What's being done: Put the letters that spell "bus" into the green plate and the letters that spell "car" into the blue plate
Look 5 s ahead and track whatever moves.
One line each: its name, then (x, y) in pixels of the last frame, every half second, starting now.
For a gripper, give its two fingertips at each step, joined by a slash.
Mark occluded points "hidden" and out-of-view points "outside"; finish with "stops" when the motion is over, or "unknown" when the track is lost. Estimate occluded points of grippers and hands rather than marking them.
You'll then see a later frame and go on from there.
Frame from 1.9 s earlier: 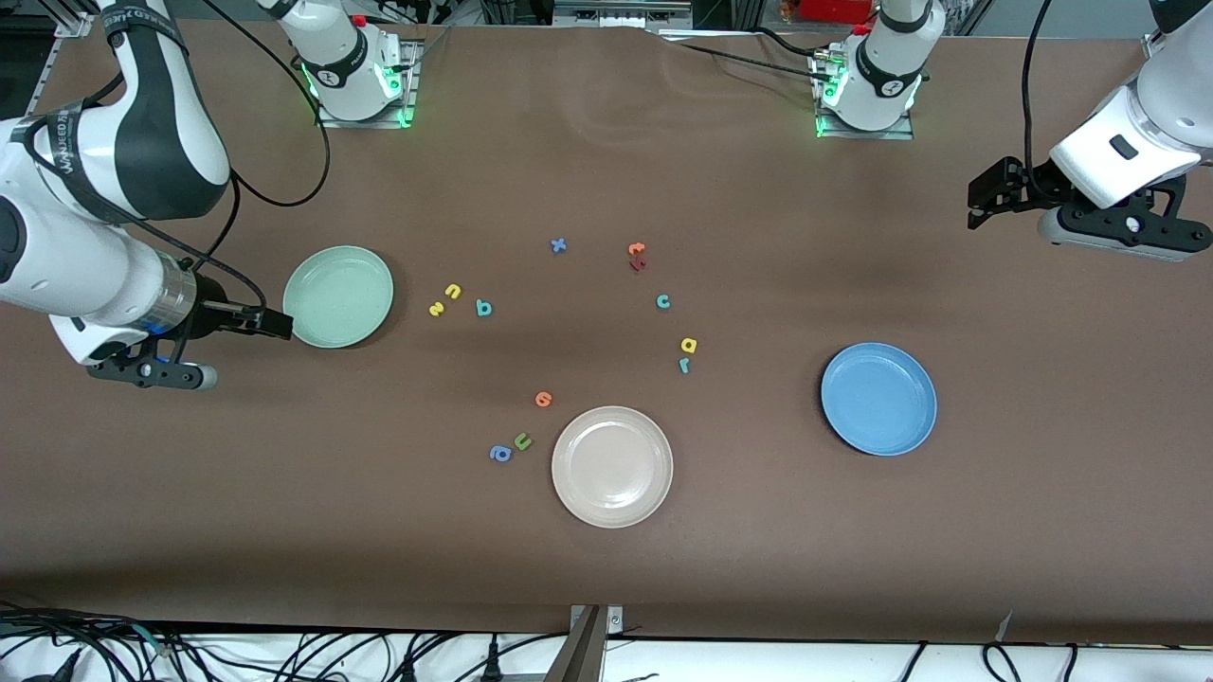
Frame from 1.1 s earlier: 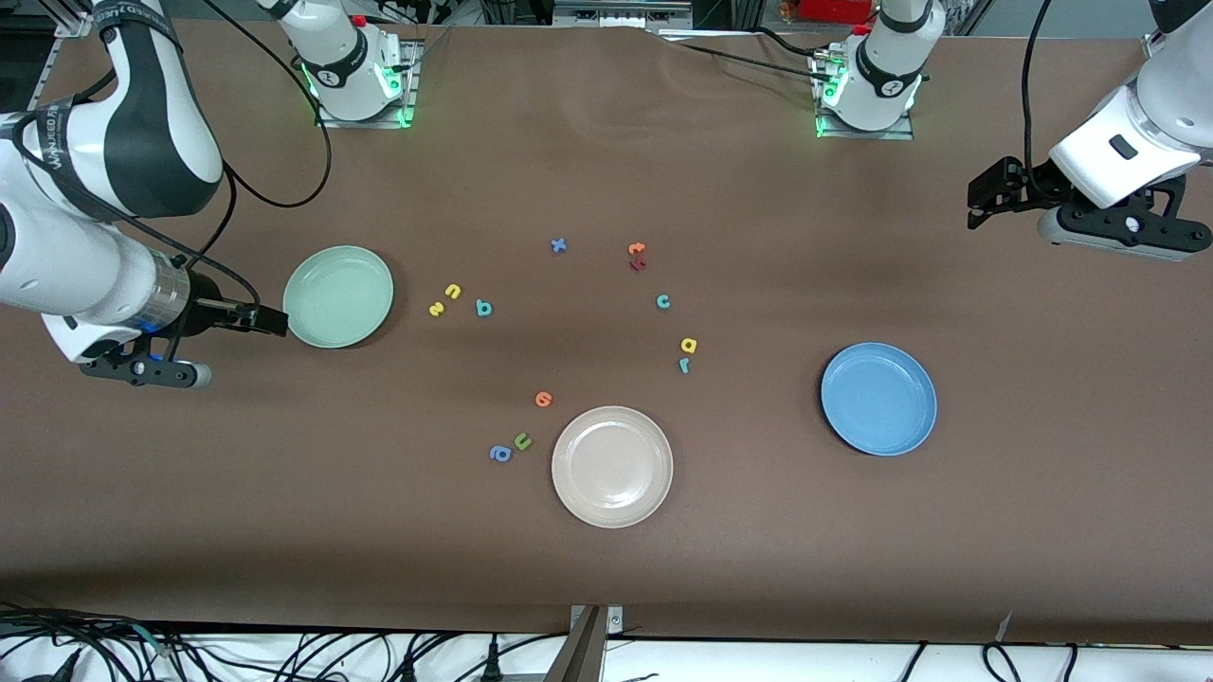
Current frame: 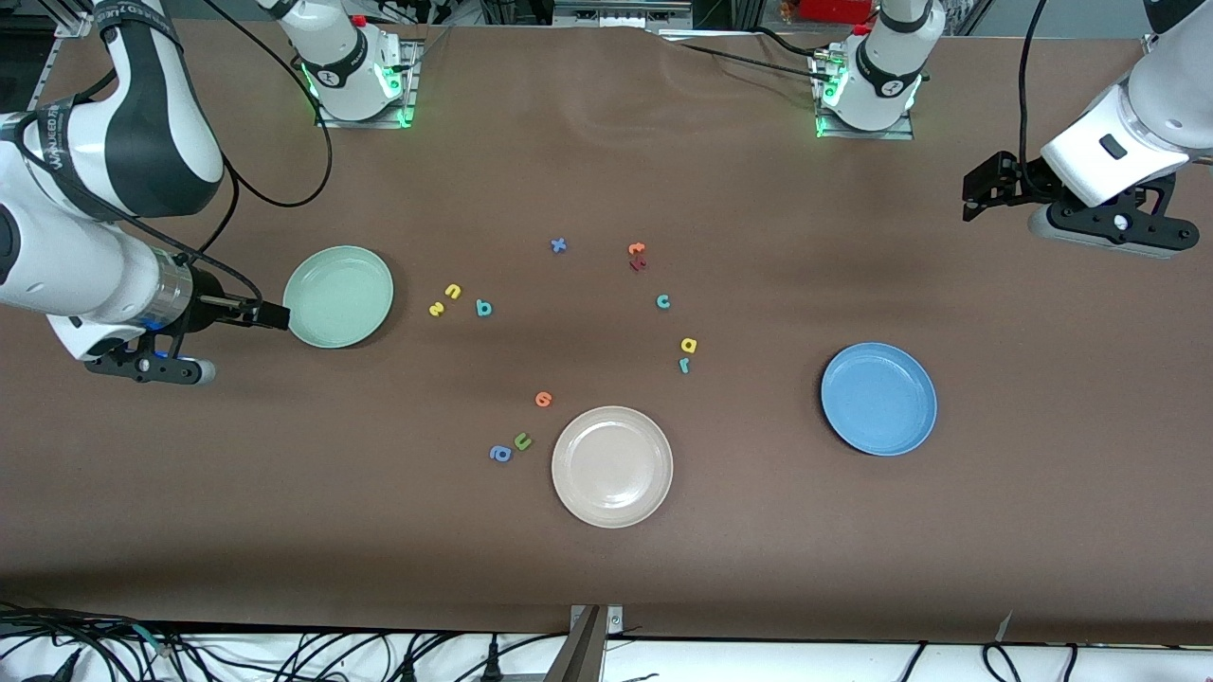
robot's left gripper: (967, 214)/(1043, 228) (967, 213)/(1043, 227) (966, 213)/(1042, 227) (965, 213)/(1041, 227) (962, 213)/(1037, 228) (954, 209)/(1029, 225) (949, 209)/(1023, 225) (897, 213)/(966, 234) (751, 261)/(811, 275) (664, 280)/(718, 287) (652, 297)/(697, 302)
robot's right gripper: (221, 315)/(284, 323) (223, 314)/(285, 322) (223, 313)/(285, 322) (226, 312)/(287, 321) (226, 311)/(288, 319) (226, 310)/(288, 318) (226, 310)/(288, 318) (247, 303)/(306, 317) (334, 286)/(387, 309) (385, 276)/(433, 299) (422, 264)/(462, 286)

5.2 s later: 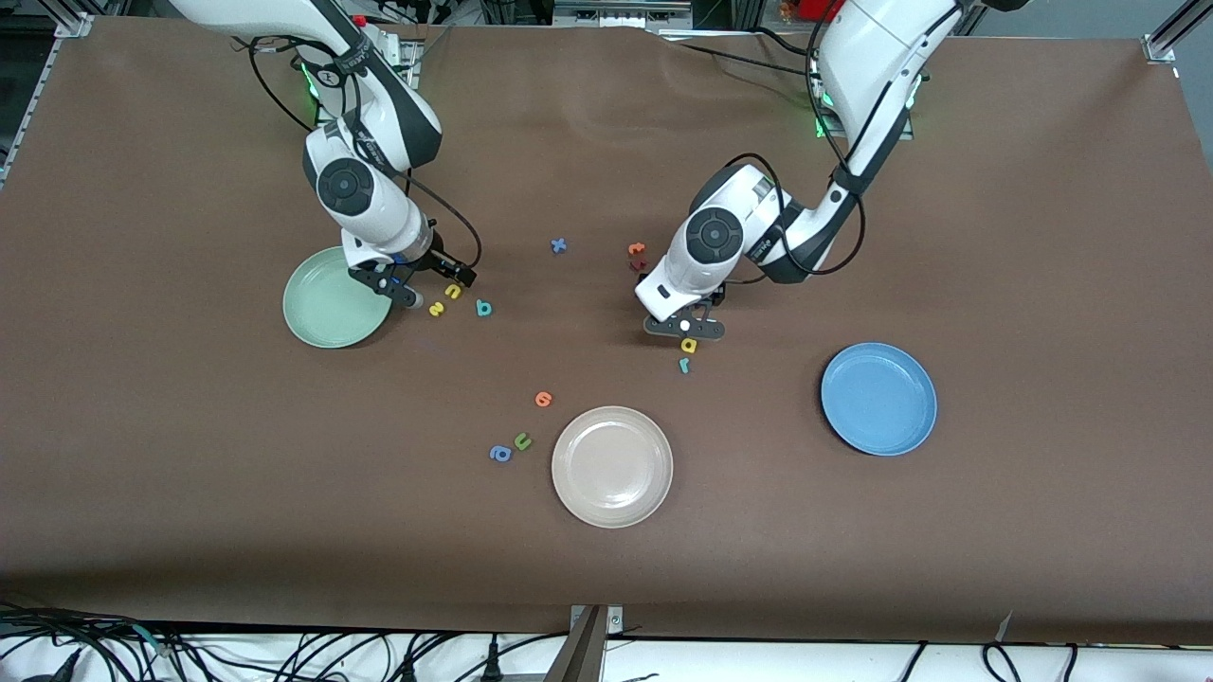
yellow letter u: (453, 290) (453, 290) (453, 290) (453, 290) (445, 290) (426, 292) (407, 294) hidden hidden hidden (336, 296)
robot's left gripper: (650, 296)/(693, 301) (647, 290)/(674, 293) (653, 298)/(673, 301) (656, 298)/(668, 300) (667, 308)/(680, 309) (711, 320)/(724, 321) (785, 347)/(799, 350) (854, 370)/(868, 373) (868, 374)/(881, 378) stops
robot's right gripper: (428, 263)/(467, 282) (441, 266)/(469, 281) (439, 281)/(467, 294) (442, 283)/(468, 295) (452, 288)/(463, 293) (447, 290)/(458, 295) (397, 287)/(411, 292) (307, 290)/(322, 293) (313, 285)/(334, 289) (296, 287)/(343, 294) (281, 290)/(333, 296)

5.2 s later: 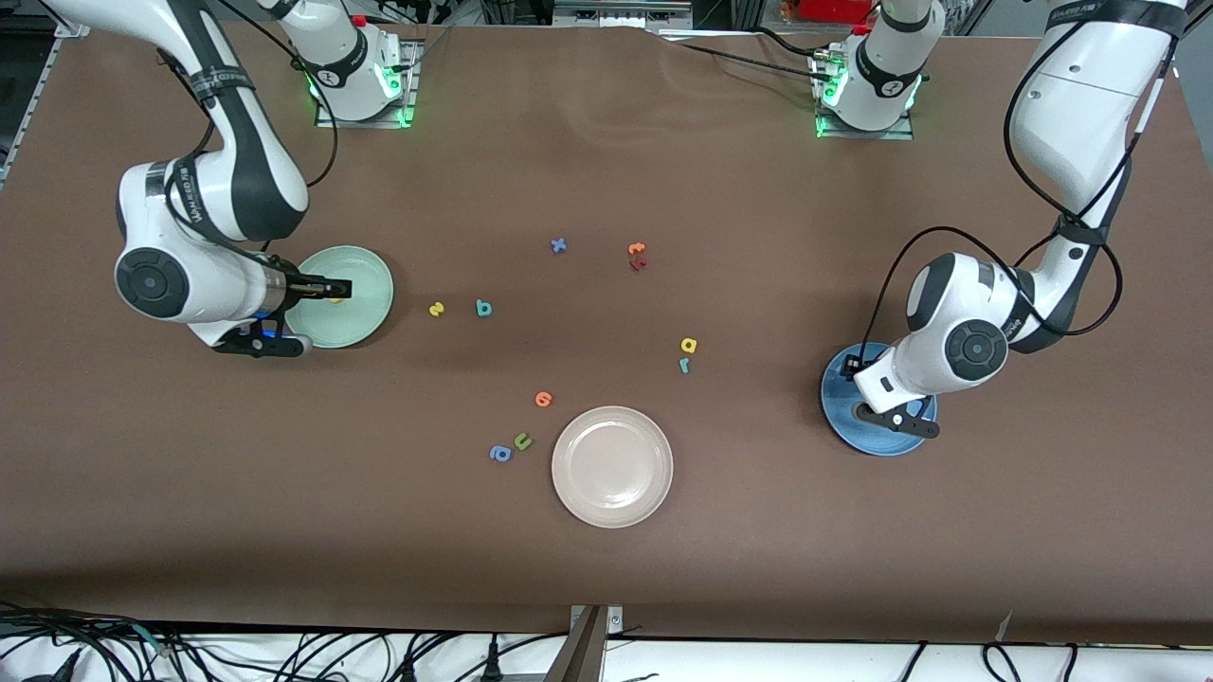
yellow letter a: (688, 345) (688, 345) (688, 345) hidden hidden hidden hidden hidden hidden (853, 404) (853, 404)
robot's left gripper: (850, 375)/(881, 384) (804, 364)/(857, 382) (710, 350)/(760, 364) (671, 338)/(708, 353) (672, 338)/(704, 351) (682, 344)/(695, 350) (732, 361)/(747, 366) (840, 390)/(854, 398) (824, 385)/(856, 405) (717, 352)/(765, 369) (667, 350)/(707, 366)
robot's right gripper: (289, 285)/(342, 289) (291, 284)/(345, 286) (300, 283)/(353, 285) (336, 297)/(388, 298) (413, 313)/(461, 309) (421, 317)/(468, 309) (422, 317)/(469, 310) (420, 320)/(466, 311) (417, 317)/(458, 309) (422, 314)/(448, 309) (427, 312)/(441, 309)

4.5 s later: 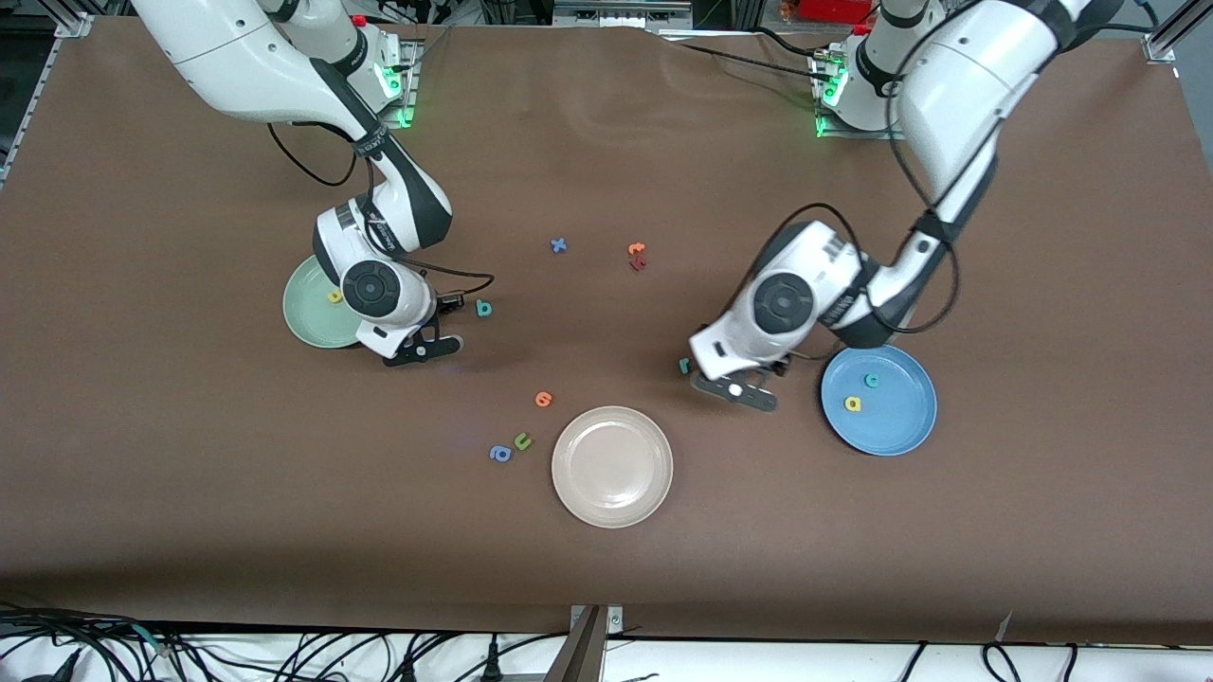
teal letter r: (684, 366) hidden hidden hidden hidden hidden hidden hidden (859, 419) stops
robot's left gripper: (708, 349)/(757, 366) (669, 352)/(706, 366) (683, 366)/(698, 372) (697, 374)/(705, 377) (760, 387)/(768, 390) (836, 408)/(844, 414) (869, 407)/(899, 429) (901, 365)/(957, 399) (948, 293)/(1017, 322) (973, 262)/(1050, 280) (988, 240)/(1065, 252)
robot's right gripper: (423, 314)/(446, 309) (427, 312)/(440, 309) (382, 299)/(396, 296) (306, 290)/(321, 286) (309, 278)/(324, 274) (302, 292)/(346, 280) (313, 294)/(360, 285) (371, 276)/(422, 280) (404, 287)/(455, 291) (436, 297)/(486, 300) (460, 305)/(506, 307)

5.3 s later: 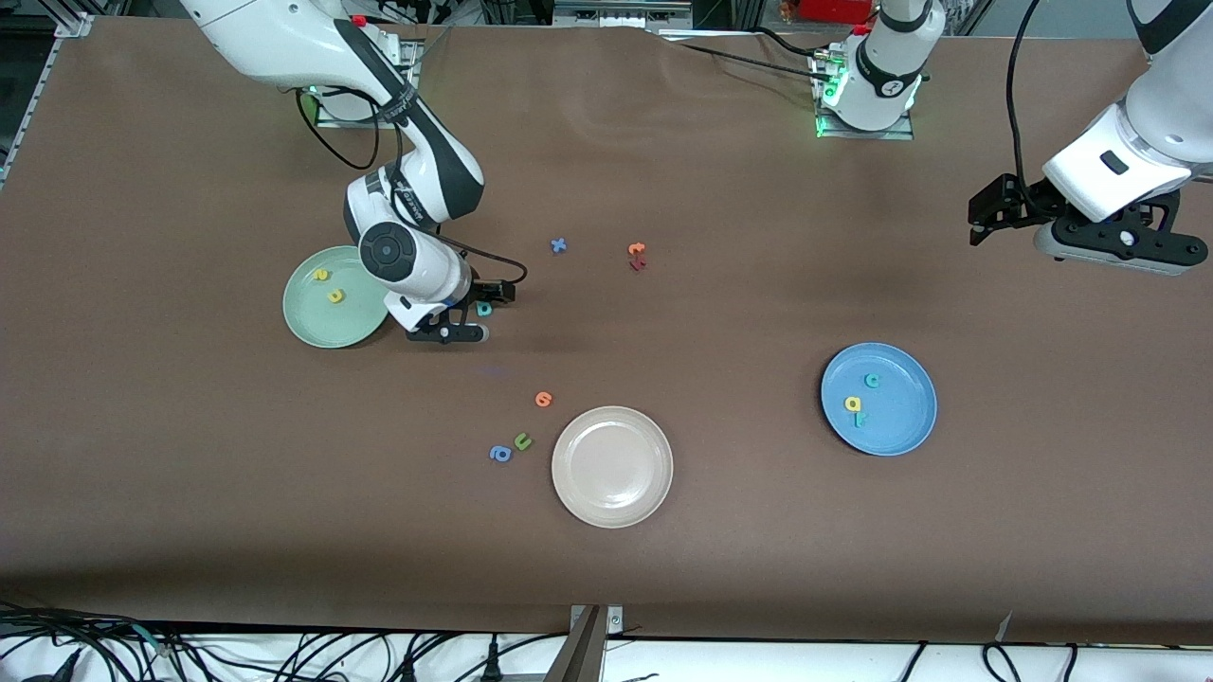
teal letter b: (483, 307) (483, 307) (485, 308) (488, 312) (475, 315) (419, 299) (382, 286) (368, 280) (353, 274) stops
robot's right gripper: (460, 299)/(505, 299) (466, 301)/(507, 299) (472, 302)/(506, 300) (487, 303)/(493, 302) (479, 306)/(484, 306) (410, 290)/(415, 290) (349, 257)/(354, 257) (340, 260)/(349, 259) (300, 270)/(346, 267) (231, 258)/(293, 252) (217, 260)/(282, 254)

